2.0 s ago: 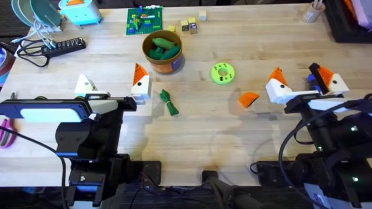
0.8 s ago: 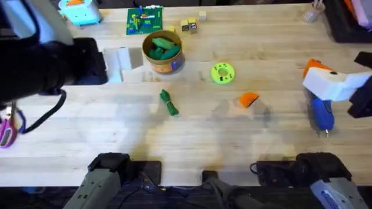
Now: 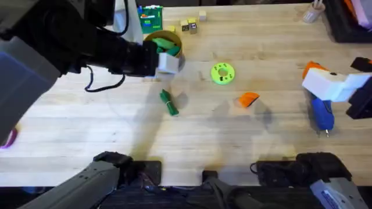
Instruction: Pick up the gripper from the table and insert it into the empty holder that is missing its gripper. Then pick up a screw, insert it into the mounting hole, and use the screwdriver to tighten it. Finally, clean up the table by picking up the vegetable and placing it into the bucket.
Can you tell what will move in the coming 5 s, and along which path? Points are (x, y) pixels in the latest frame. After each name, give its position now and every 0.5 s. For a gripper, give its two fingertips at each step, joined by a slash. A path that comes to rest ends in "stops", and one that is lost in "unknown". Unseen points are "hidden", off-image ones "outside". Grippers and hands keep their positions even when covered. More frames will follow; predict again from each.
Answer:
left gripper: (160, 65)/(176, 69) (173, 42)/(193, 42) (163, 48)/(198, 62) (153, 55)/(203, 81) (158, 77)/(204, 107) (160, 82)/(204, 112) (160, 81)/(204, 112) (159, 80)/(204, 110) (159, 78)/(205, 108) (167, 83)/(210, 117) (175, 89)/(214, 128)
right gripper: (310, 62)/(354, 61) (310, 62)/(354, 61) (310, 62)/(354, 61) (310, 62)/(354, 61) (310, 62)/(354, 61) (310, 62)/(354, 61) (310, 62)/(354, 61) (310, 62)/(354, 61) (310, 62)/(354, 61) (303, 65)/(343, 66) (279, 84)/(312, 81)

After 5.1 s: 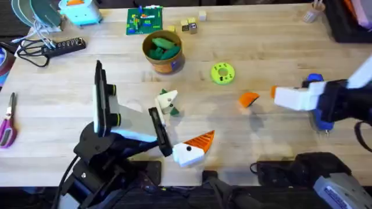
orange gripper fingertip: (249, 99) (249, 99) (248, 100) (246, 97) (242, 80) (208, 91) (189, 99) (188, 99) (184, 101) (179, 99) (173, 97)
left gripper: (177, 91)/(214, 130) (177, 91)/(214, 131) (177, 91)/(214, 131) (177, 91)/(214, 131) (177, 91)/(214, 131) (177, 90)/(214, 129) (176, 90)/(214, 128) (176, 90)/(214, 128) (175, 90)/(213, 126) (171, 88)/(211, 120) (168, 87)/(209, 114)
right gripper: (272, 91)/(303, 85) (249, 108)/(263, 97) (241, 106)/(246, 96) (244, 100)/(244, 94) (241, 79)/(242, 76) (210, 87)/(213, 92) (194, 93)/(197, 99) (193, 93)/(195, 99) (189, 94)/(192, 101) (182, 91)/(185, 99) (175, 88)/(179, 97)

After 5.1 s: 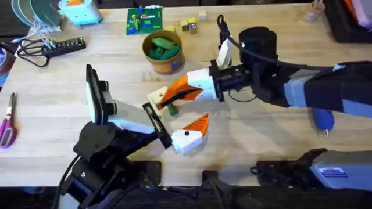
orange gripper fingertip: (172, 97) (173, 97) (177, 99) stops
left gripper: (167, 87)/(208, 113) (181, 89)/(209, 115) (194, 94)/(212, 122) (196, 96)/(213, 125) stops
right gripper: (174, 88)/(177, 96) (171, 87)/(179, 98) (174, 82)/(181, 93) (188, 73)/(195, 80) (209, 65)/(217, 67) (214, 80)/(221, 75) (217, 81)/(223, 77) (219, 81)/(222, 77) (220, 80)/(222, 78) (207, 70)/(209, 70) (193, 61)/(196, 61)

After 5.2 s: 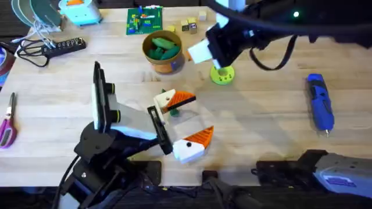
right gripper: (188, 57)/(191, 58) (172, 75)/(175, 77) (163, 88)/(166, 90) (165, 93)/(168, 95) (166, 96)/(169, 98) (166, 96)/(169, 98) (166, 96)/(169, 98) (167, 91)/(171, 93) (170, 80)/(173, 82) (164, 91)/(167, 93) (164, 93)/(167, 95)

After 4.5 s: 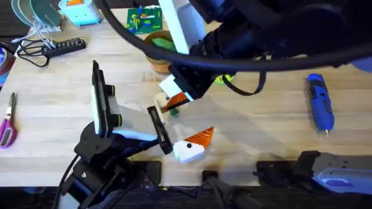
orange gripper fingertip: (179, 100) (179, 100) (179, 100) (179, 100) (179, 100) (179, 100) (181, 104) (185, 109) (187, 113) stops
small black screw: (167, 98) (167, 98) hidden hidden (167, 98) (167, 98) (169, 102) (172, 109) (174, 113) stops
left gripper: (196, 97)/(213, 126) (196, 97)/(213, 126) (196, 97)/(213, 126) (196, 97)/(213, 126) (196, 97)/(213, 126) (196, 97)/(213, 126) (198, 100)/(211, 122) (201, 106)/(207, 115) (203, 109)/(204, 111) stops
right gripper: (164, 91)/(167, 93) (164, 93)/(167, 95) (165, 96)/(168, 99) (166, 101)/(177, 90) (184, 106)/(202, 86) (228, 113)/(251, 88) (245, 116)/(270, 88) (244, 115)/(269, 88) (275, 84)/(320, 70) (299, 83)/(330, 74) (306, 85)/(333, 78)

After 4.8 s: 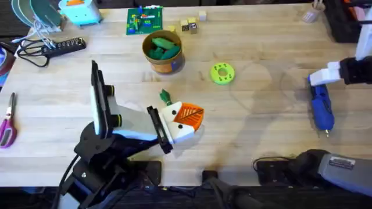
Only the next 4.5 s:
blue electric screwdriver: (321, 103) (321, 103) (321, 103) (320, 101) (331, 68) (311, 43) (261, 31) (204, 38) (179, 46) (173, 48)
right gripper: (307, 82)/(333, 75) (303, 89)/(333, 83) (301, 94)/(332, 89) (307, 89)/(328, 87) (323, 54)/(342, 54) (308, 21)/(326, 23) (260, 4)/(276, 5) (194, 26)/(213, 8) (163, 43)/(185, 14) (156, 45)/(177, 16)

